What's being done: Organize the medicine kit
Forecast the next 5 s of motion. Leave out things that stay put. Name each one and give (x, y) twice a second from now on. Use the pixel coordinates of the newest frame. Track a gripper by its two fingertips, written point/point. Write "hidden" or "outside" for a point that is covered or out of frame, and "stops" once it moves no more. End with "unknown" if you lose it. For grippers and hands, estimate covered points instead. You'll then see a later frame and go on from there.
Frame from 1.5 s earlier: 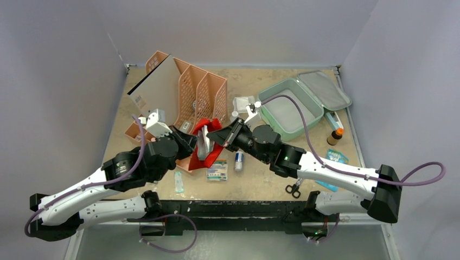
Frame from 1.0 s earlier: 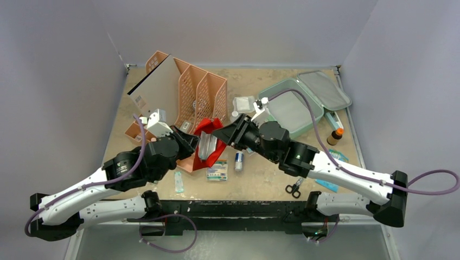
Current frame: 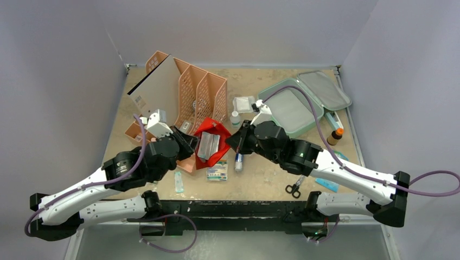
red first aid pouch: (211, 144) (227, 148) (243, 152) (249, 152) (255, 152) (258, 151) (262, 150) (267, 148) stops
silver-white flat packet: (208, 146) (225, 150) (242, 154) (248, 154) (253, 155) (256, 154) (259, 153) (263, 152) stops
robot's left gripper: (196, 138)/(198, 137) (177, 153)/(192, 147) (169, 171)/(183, 164) (168, 185)/(180, 179) (172, 190)/(182, 185) (174, 190)/(182, 186) (175, 188)/(181, 185) (178, 187)/(183, 185) (186, 188)/(188, 187) (187, 185)/(189, 184) (177, 188)/(184, 184)
robot's right gripper: (227, 139)/(227, 139) (240, 140)/(240, 140) (248, 145)/(248, 145) (255, 147)/(255, 147) (261, 146)/(261, 146) (262, 145)/(262, 145) (267, 144)/(267, 144) (273, 143)/(273, 143) stops

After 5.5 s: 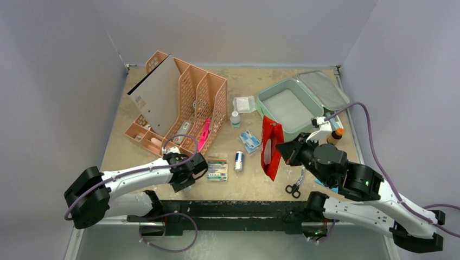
red first aid pouch: (272, 147) (275, 148) (275, 149) (275, 149) (276, 150) (274, 151) (262, 154) (251, 158) (252, 159) (255, 159) (257, 159)
small pale teal sachet: (185, 183) hidden (188, 184) (188, 185) (188, 185) (188, 185) hidden (200, 185) stops
silver-white flat packet: (267, 152) (270, 152) (271, 153) (271, 154) (272, 155) (270, 155) (259, 158) (248, 162) (250, 162) (253, 162) (254, 162)
robot's left gripper: (180, 186)/(186, 183) (186, 188)/(189, 186) (189, 189)/(190, 189) (182, 189)/(188, 184) (183, 190)/(187, 186) (188, 185)/(188, 184) (193, 175)/(193, 174) (188, 179)/(192, 176) (195, 184)/(200, 179) (196, 190)/(201, 185) (202, 188)/(202, 188)
robot's right gripper: (276, 144)/(276, 144) (279, 144)/(279, 144) (280, 145)/(280, 145) (280, 146)/(280, 146) (282, 147)/(282, 147) (280, 148)/(280, 148) (262, 151)/(262, 151) (254, 153)/(254, 153) (258, 153)/(258, 153) stops

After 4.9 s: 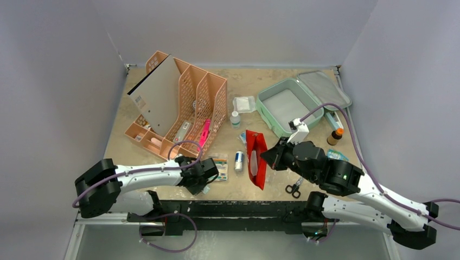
red first aid pouch: (257, 159) (255, 160) (250, 163) (250, 164) (252, 166) (255, 166) (255, 167) (244, 166) (235, 163) (243, 160) (256, 158)
small pale teal sachet: (201, 186) (204, 188) (208, 192) (208, 192) (208, 192) (208, 192) (207, 192) (213, 184) (213, 180) stops
silver-white flat packet: (254, 162) (252, 163) (248, 166) (247, 167) (249, 169) (253, 169) (252, 169) (242, 170) (232, 166) (240, 164) (253, 161)
robot's left gripper: (200, 189)/(201, 188) (203, 187)/(203, 186) (204, 178)/(204, 177) (196, 189)/(207, 184) (203, 194)/(214, 188) (205, 197)/(213, 193) (206, 195)/(209, 194) (212, 179)/(215, 178) (224, 165)/(227, 165) (206, 171)/(217, 171) (206, 174)/(221, 174)
robot's right gripper: (261, 153)/(261, 153) (261, 153)/(261, 153) (253, 158)/(253, 158) (251, 159)/(251, 159) (258, 161)/(258, 161) (260, 161)/(260, 161) (259, 161)/(259, 161) (248, 162)/(248, 162) (235, 154)/(235, 154) (247, 154)/(247, 154) (261, 152)/(261, 152)

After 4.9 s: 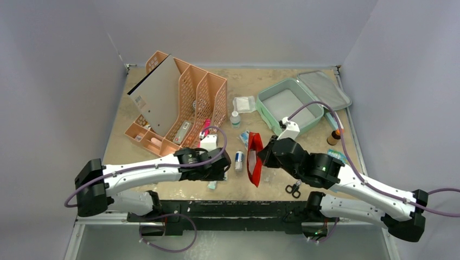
red first aid pouch: (255, 159) (259, 157) (257, 157) (254, 157) (246, 159) (239, 160) (235, 161) (234, 163) (240, 159) (244, 162) (241, 174)
small pale teal sachet: (213, 180) (213, 180) (214, 179) (215, 178) (222, 167) (231, 160) (233, 161) (232, 163) hidden hidden hidden
silver-white flat packet: (252, 161) (256, 159) (254, 159) (251, 159) (243, 161) (236, 162) (233, 164) (231, 166) (238, 162) (243, 165) (242, 179)
robot's left gripper: (205, 174)/(220, 174) (207, 178)/(220, 179) (210, 181)/(217, 182) (213, 182)/(217, 182) (220, 169)/(224, 168) (234, 164)/(237, 164) (233, 164)/(236, 164) (227, 164)/(235, 164) (228, 165)/(238, 165) (219, 162)/(225, 171) (212, 169)/(215, 181)
robot's right gripper: (259, 153)/(259, 153) (262, 152)/(262, 152) (261, 150)/(261, 150) (259, 151)/(259, 151) (249, 155)/(249, 155) (241, 153)/(241, 153) (238, 155)/(238, 155) (236, 158)/(236, 158) (242, 152)/(242, 152) (243, 153)/(243, 153) (238, 173)/(238, 173)

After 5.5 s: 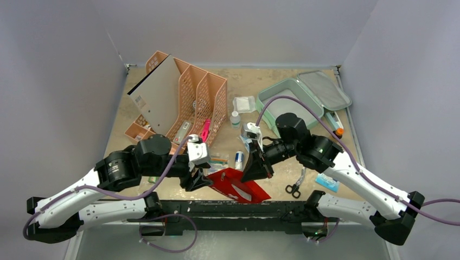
red first aid pouch: (238, 186) (235, 185) (234, 180) (231, 165) (228, 157) (226, 149) (224, 143) (223, 143) (220, 147) (218, 151) (220, 157)
robot's left gripper: (211, 169)/(213, 183) (216, 177)/(217, 188) (219, 184)/(219, 187) (220, 164)/(221, 165) (219, 148)/(220, 149) (221, 147)/(221, 147) (220, 147)/(220, 148) (219, 146)/(220, 147) (215, 146)/(215, 147) (213, 152)/(213, 152) (207, 146)/(213, 154)
robot's right gripper: (240, 179)/(240, 179) (238, 178)/(238, 178) (238, 176)/(238, 176) (240, 163)/(244, 155) (236, 149)/(241, 144) (219, 146)/(224, 143) (219, 142)/(222, 139) (216, 137)/(218, 136) (221, 139)/(221, 139) (222, 146)/(222, 146) (223, 147)/(223, 147)

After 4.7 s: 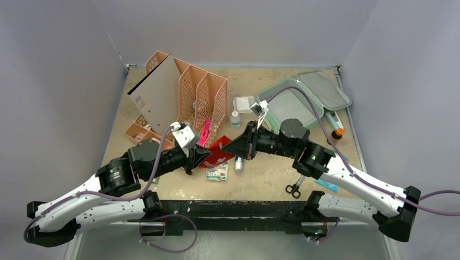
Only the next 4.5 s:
red first aid pouch: (217, 152) (221, 160) (224, 166) (220, 162) (214, 161) (221, 152) (226, 142) (226, 142) (224, 142) (222, 145)
robot's left gripper: (212, 151)/(212, 152) (208, 146)/(216, 154) (217, 139)/(228, 145) (218, 142)/(229, 146) (229, 147)/(229, 147) (217, 145)/(218, 145) (217, 137)/(217, 137) (219, 136)/(220, 136) (221, 139)/(221, 139) (221, 144)/(222, 144)
robot's right gripper: (222, 147)/(222, 147) (225, 148)/(225, 148) (225, 155)/(225, 155) (224, 155)/(224, 155) (222, 156)/(222, 156) (227, 156)/(228, 154) (223, 147)/(226, 140) (216, 147)/(220, 142) (218, 146)/(218, 145) (217, 152)/(218, 150)

